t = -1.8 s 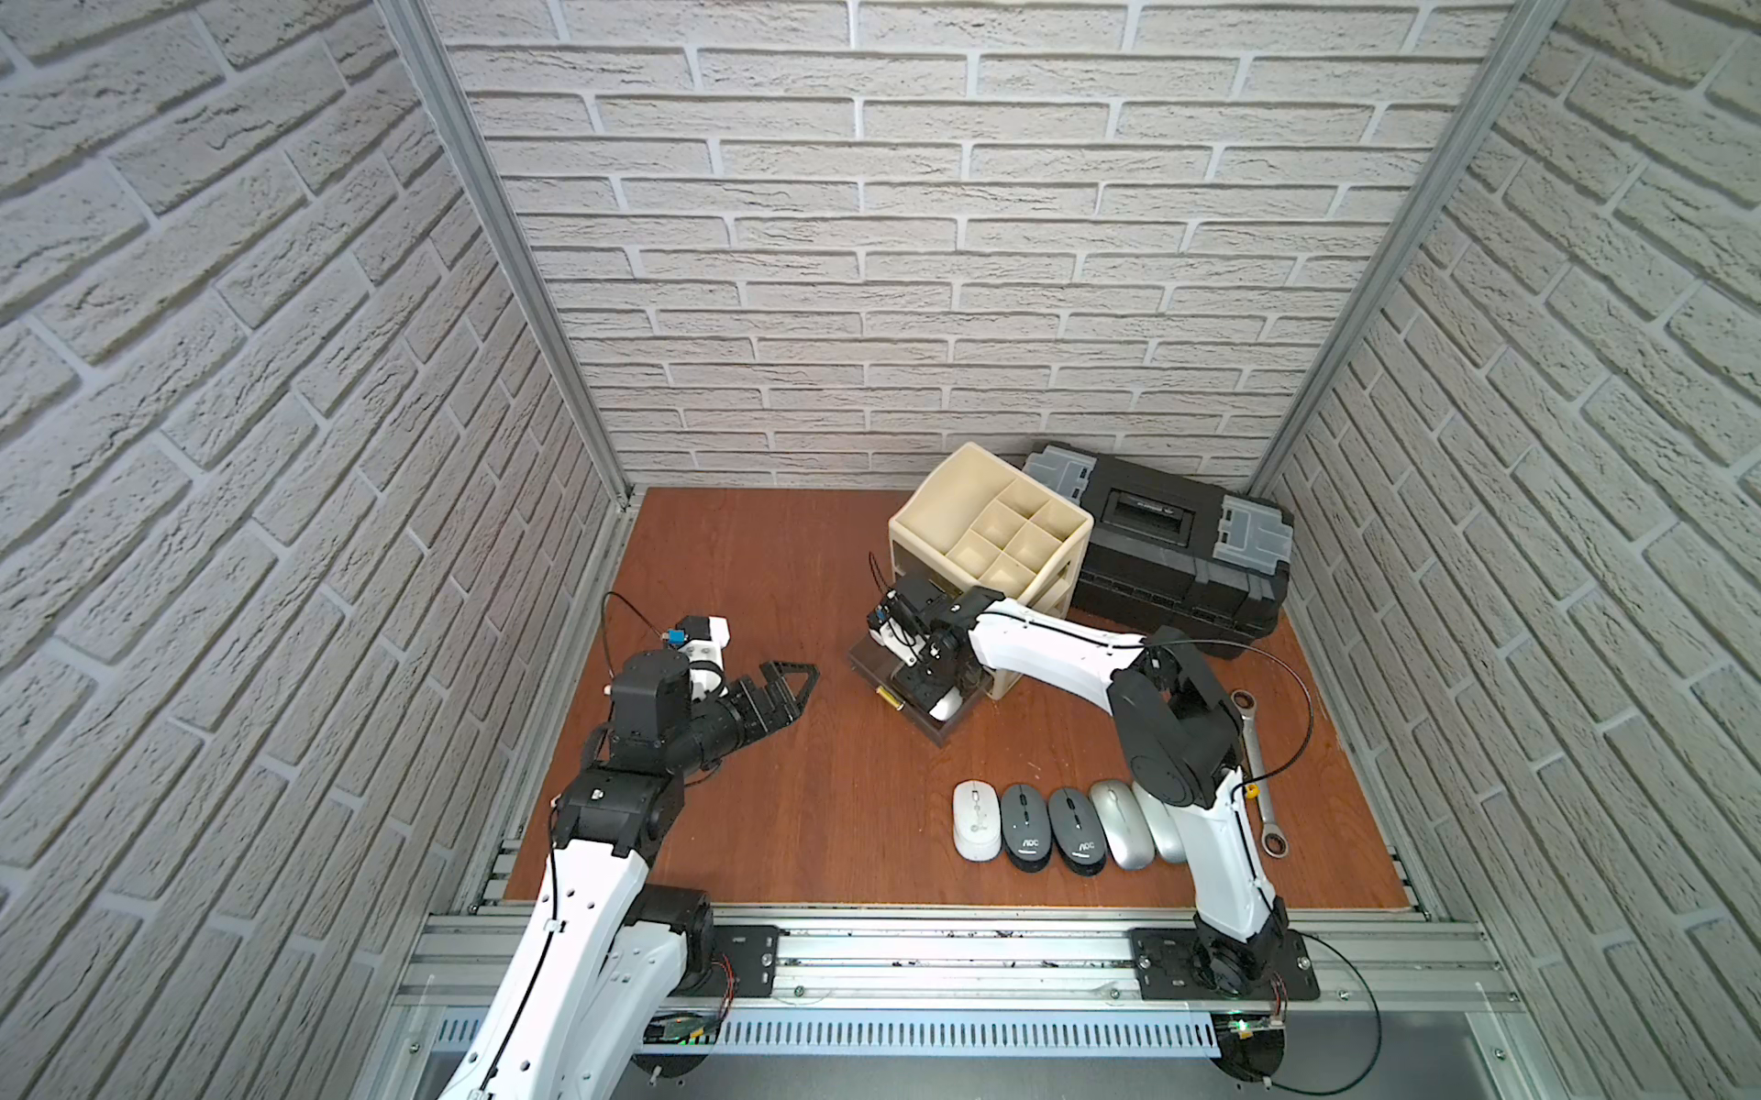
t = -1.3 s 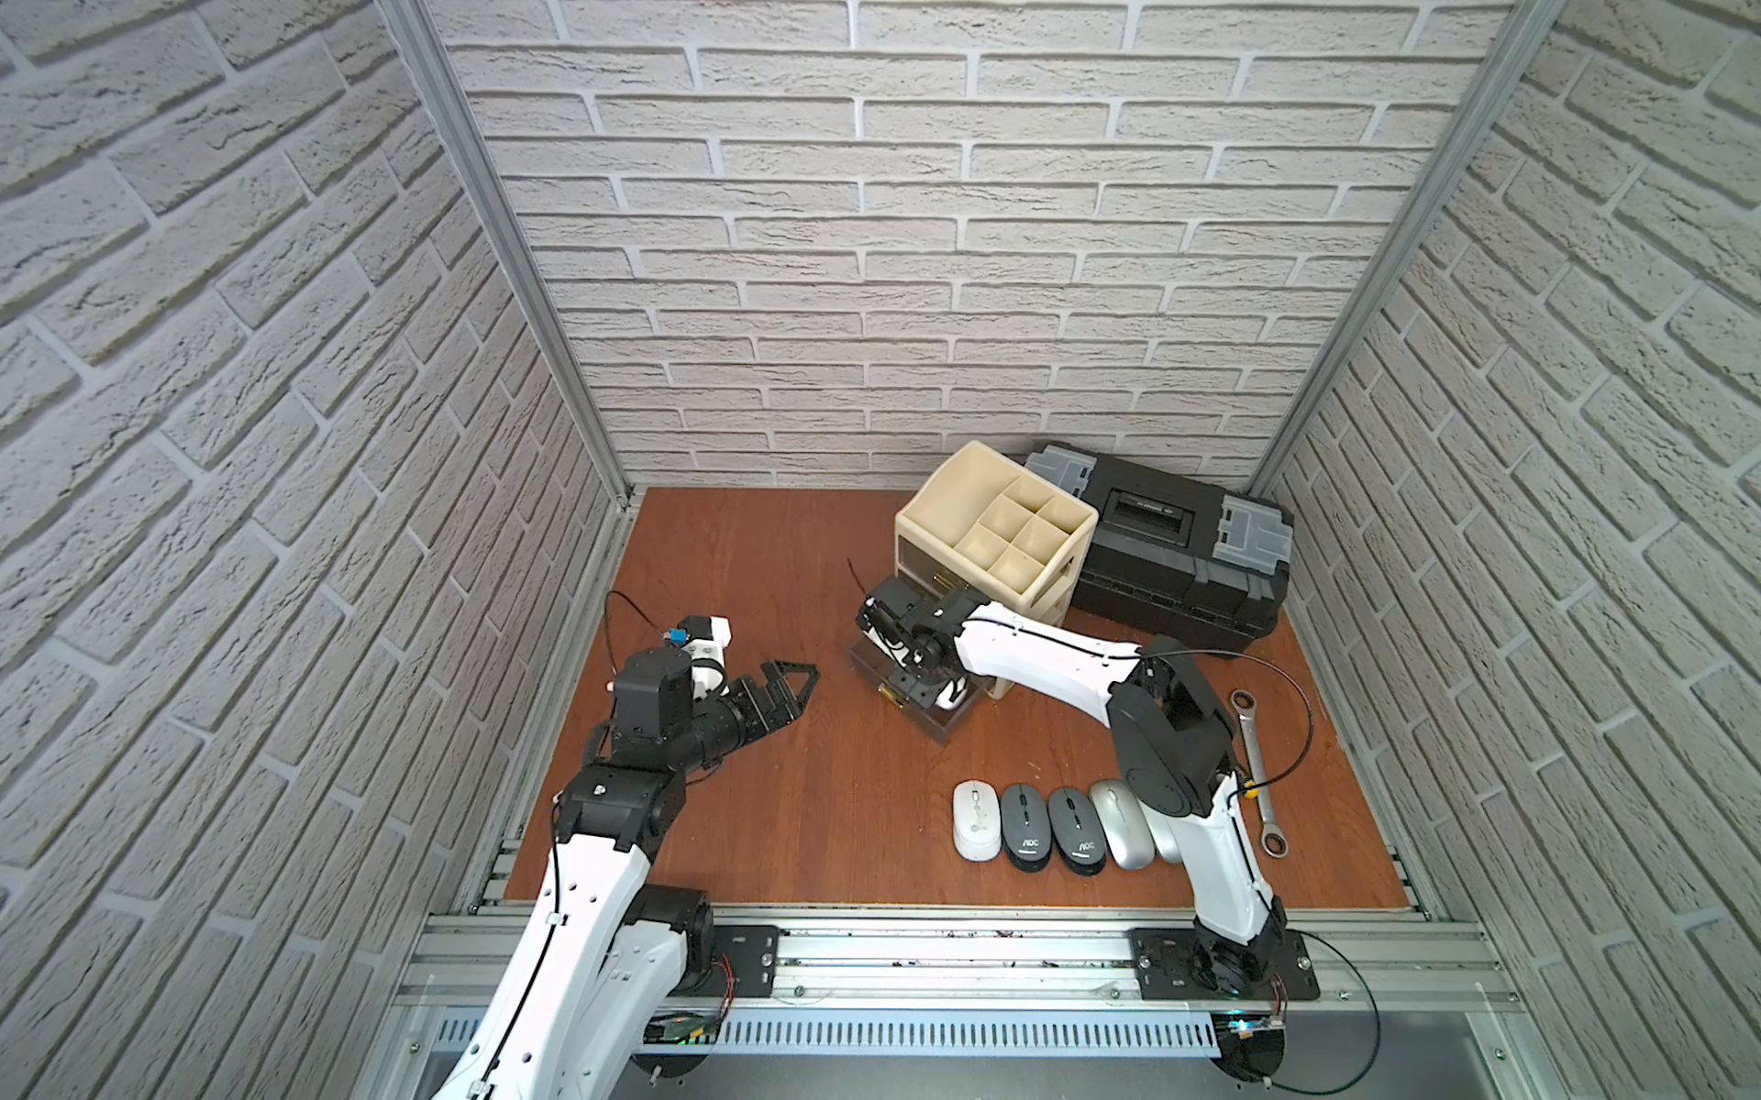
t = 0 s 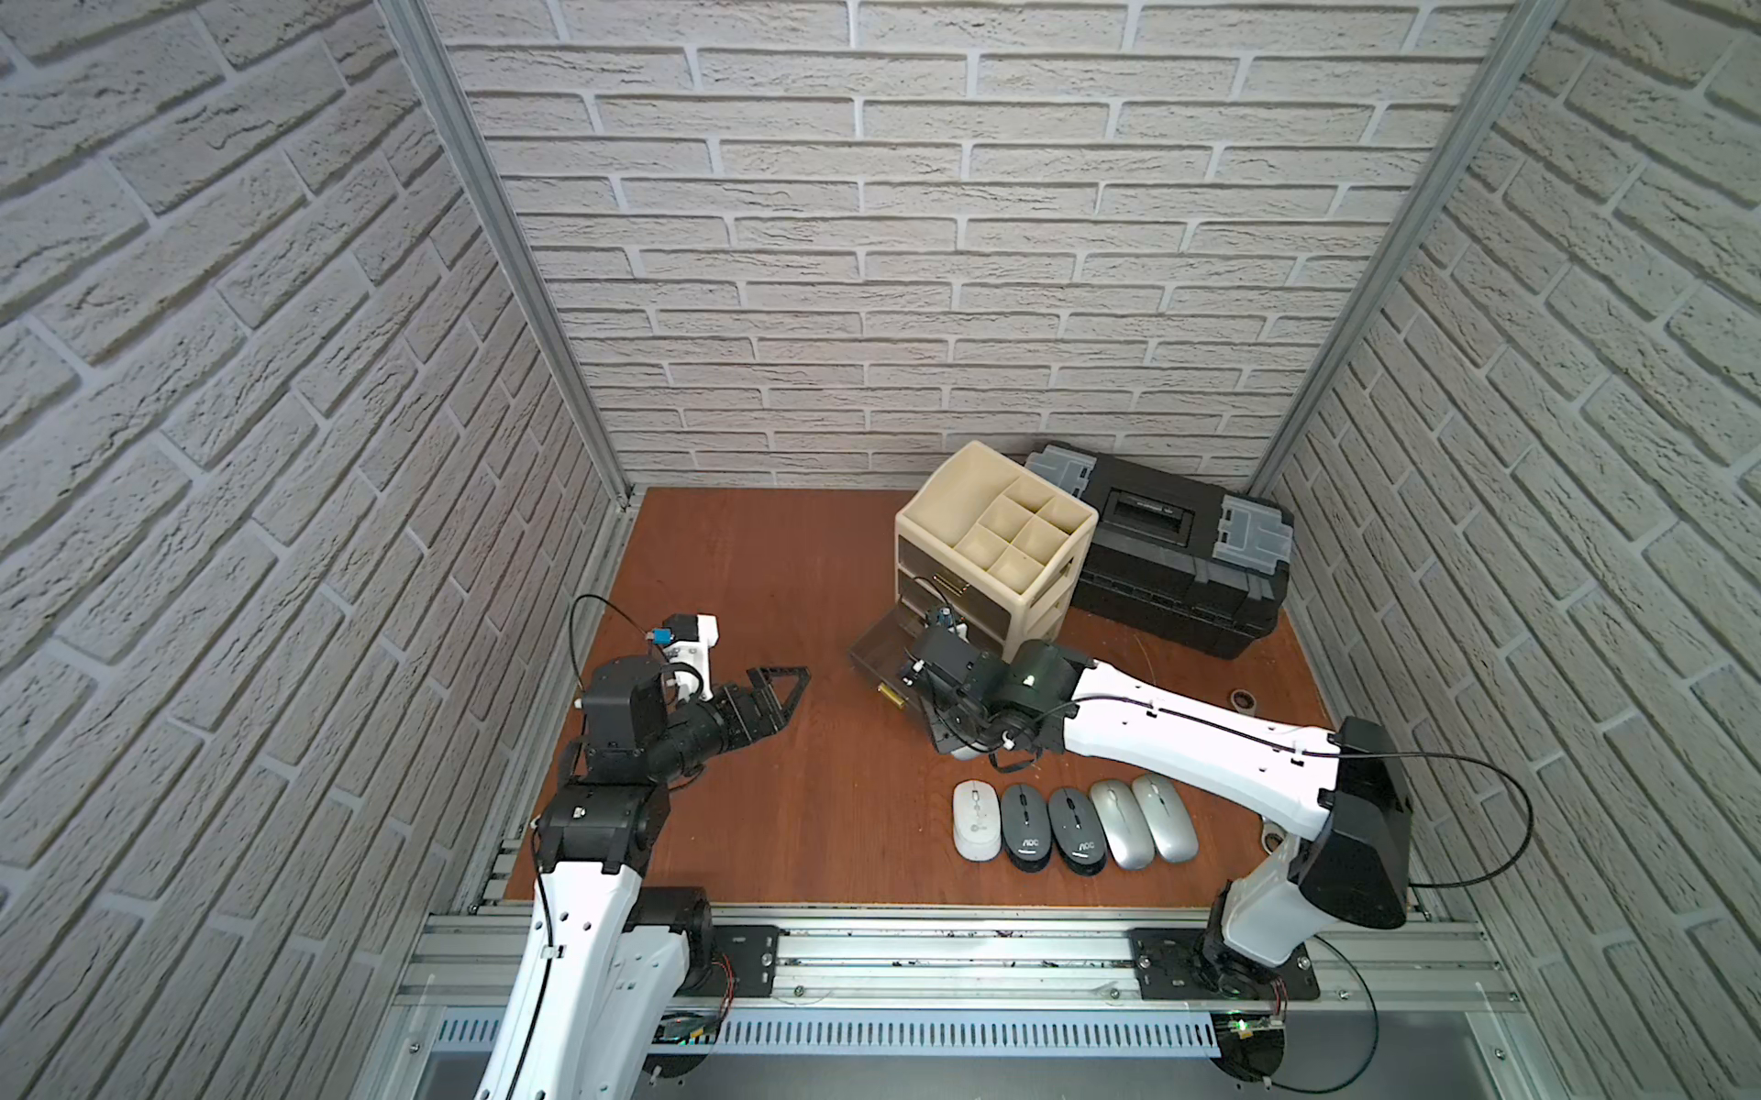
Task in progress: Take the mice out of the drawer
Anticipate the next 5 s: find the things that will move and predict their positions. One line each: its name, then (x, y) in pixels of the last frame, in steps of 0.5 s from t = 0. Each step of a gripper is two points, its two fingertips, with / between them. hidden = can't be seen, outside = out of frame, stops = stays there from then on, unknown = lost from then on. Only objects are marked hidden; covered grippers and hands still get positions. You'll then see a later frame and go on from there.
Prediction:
silver computer mouse: (952, 729) (931, 795) (914, 822) stops
robot's left gripper: (760, 691)/(806, 673) (810, 706)/(839, 718) (815, 763)/(845, 792) (817, 804)/(846, 837) (803, 814)/(840, 848) (800, 813)/(839, 846) (802, 809)/(841, 842) (794, 778)/(842, 800) (800, 733)/(855, 746) (825, 704)/(887, 707) (828, 719)/(852, 713)
robot's right gripper: (932, 714)/(973, 700) (912, 788)/(955, 781) (885, 814)/(927, 810) (894, 816)/(935, 815) (899, 816)/(940, 816) (904, 814)/(948, 815) (900, 807)/(953, 806) (907, 749)/(969, 738) (946, 646)/(1015, 617) (974, 578)/(1011, 556) (984, 578)/(1008, 563)

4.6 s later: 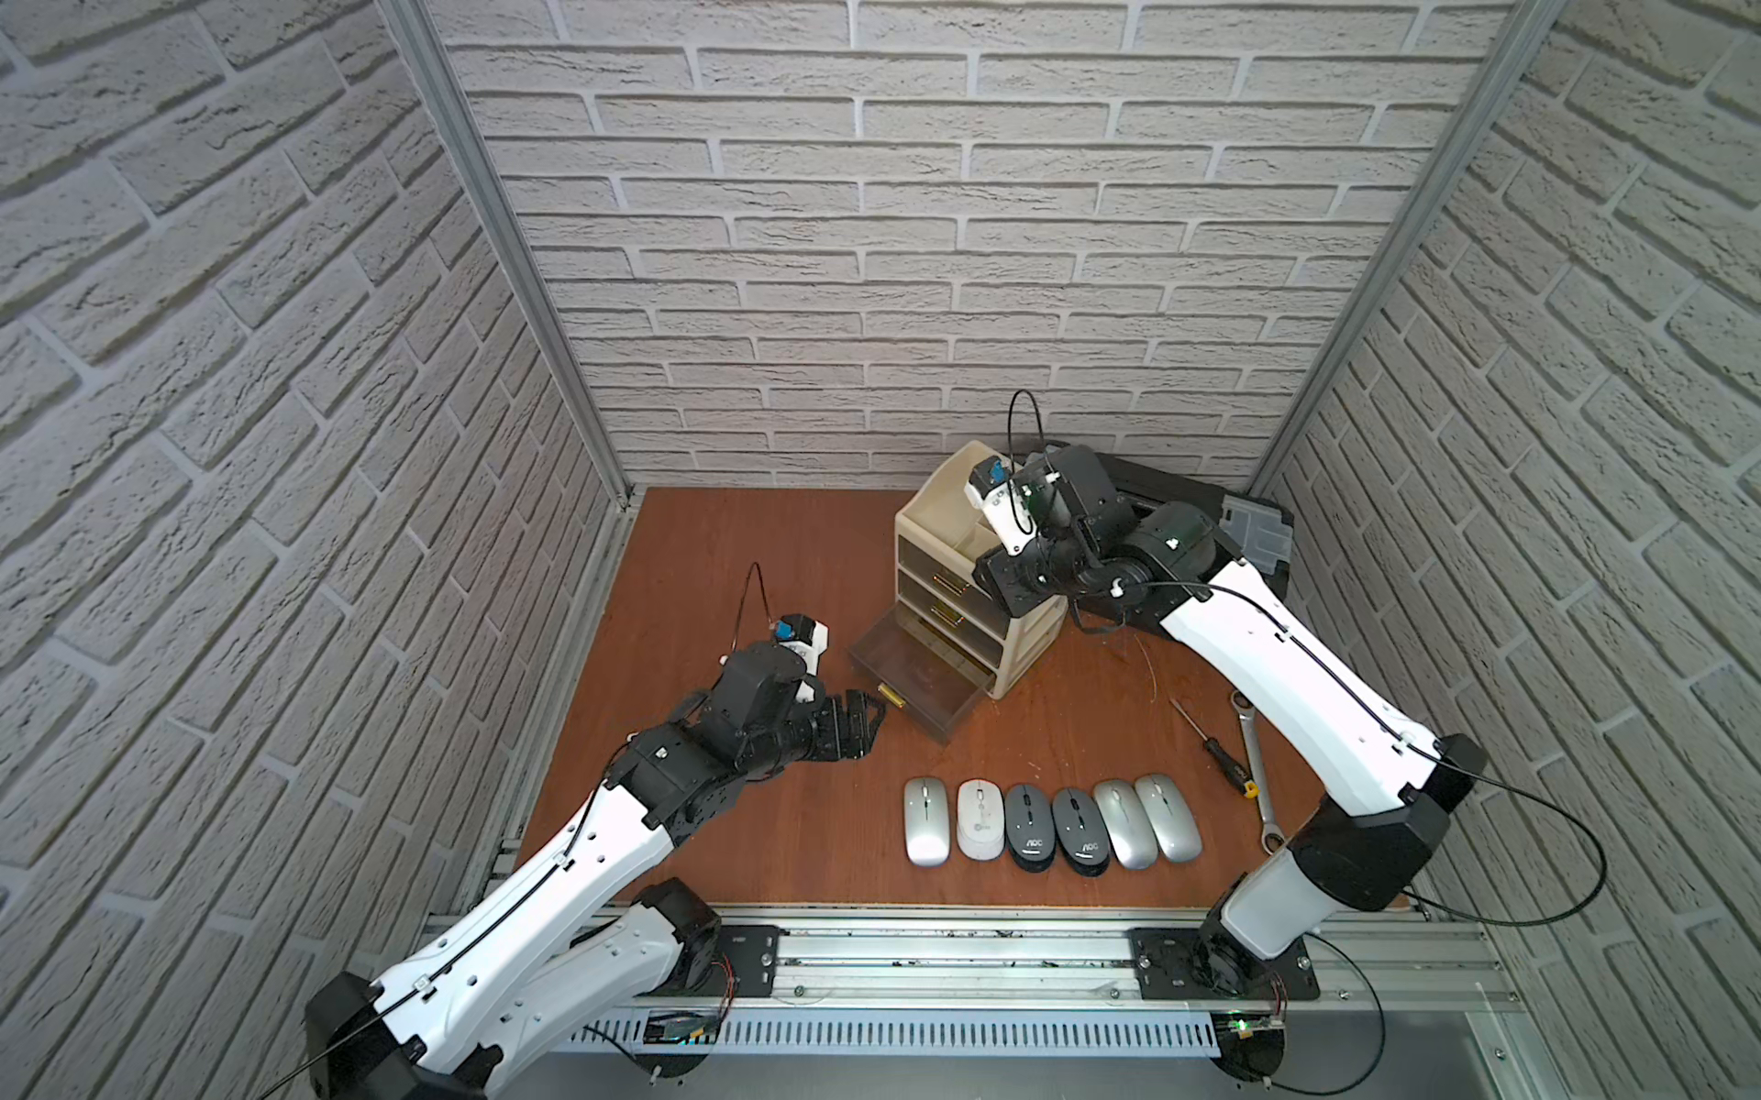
translucent brown drawer with yellow handle: (919, 671) (919, 671) (919, 671) (919, 667) (931, 657) (947, 646) (955, 641) (942, 635) (915, 629) (891, 627) (891, 627)
beige drawer cabinet: (993, 564) (993, 564) (993, 564) (991, 564) (991, 564) (989, 564) (986, 564) (971, 559) (940, 555) (914, 555) (914, 555)
robot's left gripper: (824, 709)/(882, 707) (831, 723)/(850, 717) (847, 705)/(860, 702) (861, 691)/(872, 688) (879, 678)/(890, 675) (904, 660)/(916, 656) (922, 645)/(934, 641) (862, 643)/(882, 634) (814, 653)/(844, 647) (793, 653)/(846, 653) (768, 642)/(838, 654)
robot's right gripper: (977, 577)/(1009, 558) (983, 580)/(1007, 565) (983, 585)/(996, 576) (979, 585)/(985, 582) (978, 585)/(984, 582) (977, 586)/(982, 583) (973, 584)/(979, 581) (964, 581)/(970, 578) (925, 574)/(930, 570) (895, 576)/(909, 567) (915, 574)/(961, 541)

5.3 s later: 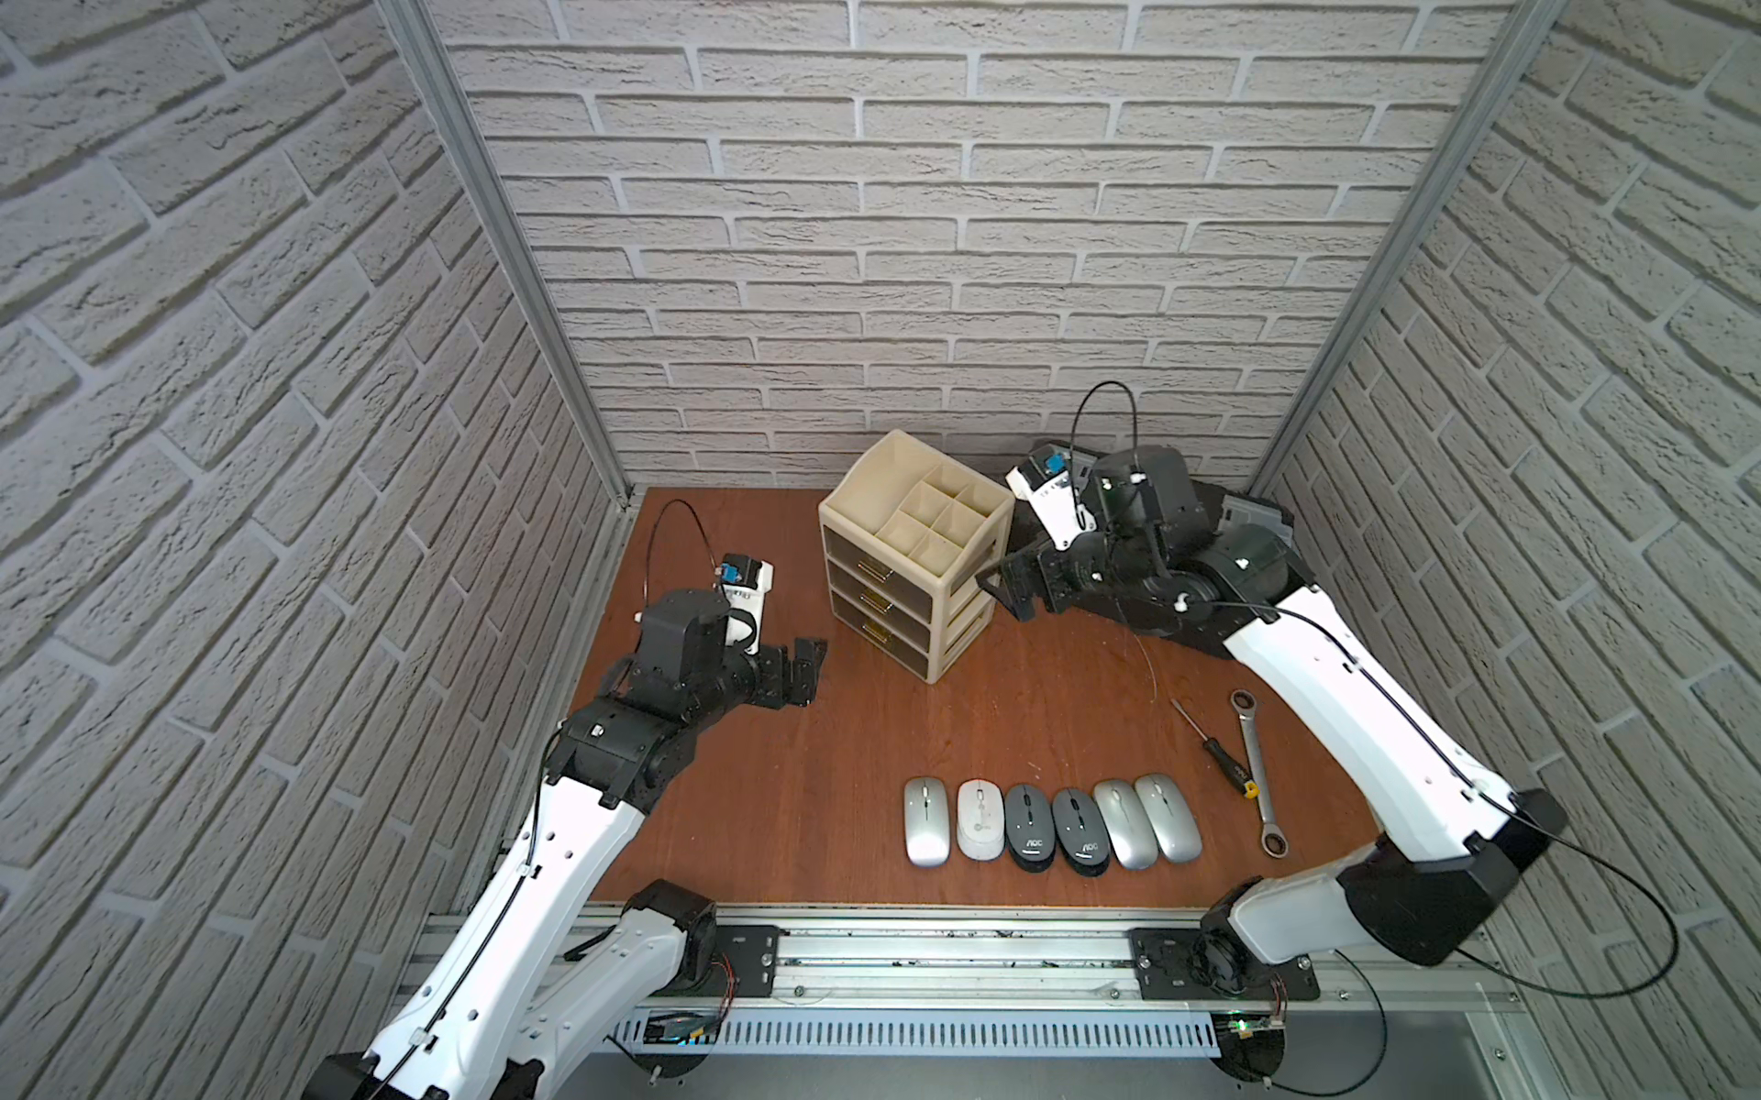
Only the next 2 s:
robot's left gripper: (750, 633)/(823, 644) (708, 618)/(783, 616) (675, 644)/(747, 627) (655, 644)/(726, 627) (644, 649)/(713, 635)
robot's right gripper: (980, 578)/(1038, 541) (1100, 617)/(1173, 610) (1145, 641)/(1216, 652) (1133, 644)/(1201, 649) (1122, 639)/(1187, 641)

